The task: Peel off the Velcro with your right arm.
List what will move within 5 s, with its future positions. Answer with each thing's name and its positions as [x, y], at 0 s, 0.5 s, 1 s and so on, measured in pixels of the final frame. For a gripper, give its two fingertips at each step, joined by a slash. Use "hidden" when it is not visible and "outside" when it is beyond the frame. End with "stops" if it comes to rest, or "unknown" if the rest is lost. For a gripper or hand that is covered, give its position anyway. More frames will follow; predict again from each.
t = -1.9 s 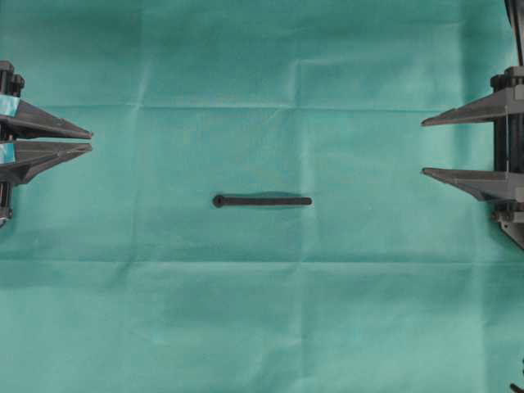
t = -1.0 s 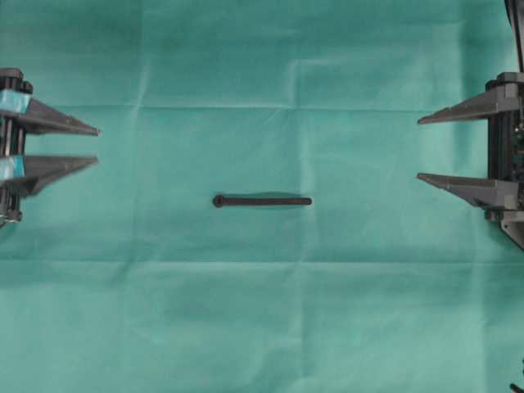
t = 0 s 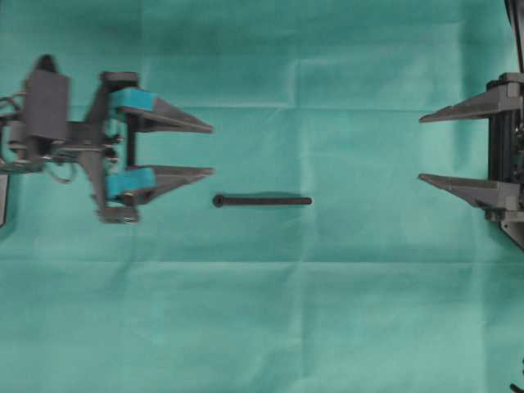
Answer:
black Velcro strap: [261, 201] [261, 201] [261, 201] [261, 201] [261, 201] [261, 201] [261, 201] [261, 200] [265, 194] [262, 179] [253, 165]
robot's left gripper: [215, 132]/[214, 179] [256, 141]/[255, 187] [257, 160]/[256, 202] [262, 169]/[262, 208] [262, 179]/[262, 215] [260, 187]/[260, 221] [256, 190]/[256, 223] [256, 204]/[256, 209] [259, 199]/[259, 204] [250, 183]/[250, 189] [236, 170]/[236, 177]
robot's right gripper: [430, 179]/[429, 125] [431, 181]/[430, 128] [431, 181]/[430, 129] [431, 181]/[430, 129] [431, 182]/[430, 130] [431, 182]/[429, 130] [431, 183]/[430, 131] [431, 184]/[430, 132] [432, 184]/[430, 133] [435, 179]/[434, 124] [413, 179]/[413, 122]

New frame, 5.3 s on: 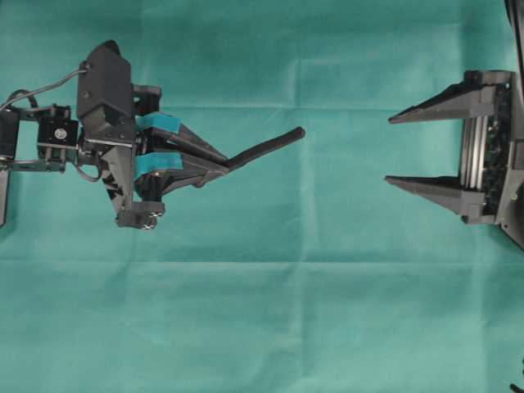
black Velcro strap: [248, 156] [244, 154] [242, 152] [241, 152] stops
robot's right gripper: [397, 181]/[398, 124] [361, 161]/[366, 108] [323, 160]/[329, 109] [305, 160]/[310, 111] [301, 161]/[306, 111] [300, 151]/[303, 121] [300, 140]/[303, 115] [301, 133]/[302, 120] [299, 131]/[301, 117] [294, 133]/[296, 120] [294, 134]/[296, 120]

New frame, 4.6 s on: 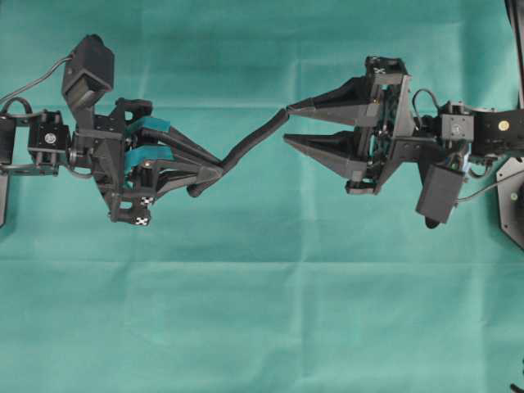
black Velcro strap: [237, 151] [238, 150] [238, 146] [238, 141] stops
robot's left gripper: [224, 164]/[224, 168] [224, 163]/[224, 168] [224, 159]/[224, 163] [222, 152]/[223, 156] stops
robot's right gripper: [294, 133]/[296, 120] [296, 134]/[297, 121] [298, 135]/[299, 121] [298, 135]/[300, 122] [299, 136]/[300, 123] [299, 135]/[300, 123] [298, 133]/[299, 127] stops

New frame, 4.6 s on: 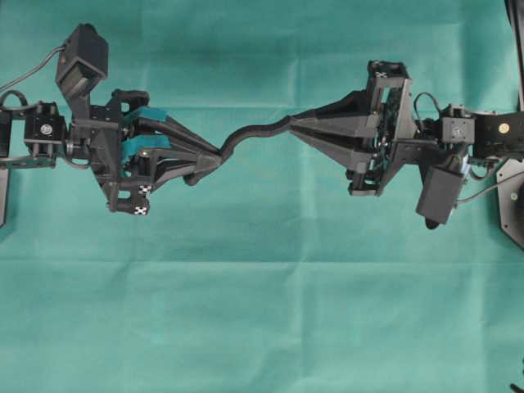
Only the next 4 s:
robot's right gripper: [298, 133]/[298, 130] [298, 133]/[298, 131] [298, 133]/[298, 133] [296, 140]/[296, 140] [294, 143]/[294, 143] [272, 149]/[272, 149] [256, 158]/[256, 158] [243, 168]/[243, 168] [265, 167]/[265, 167]

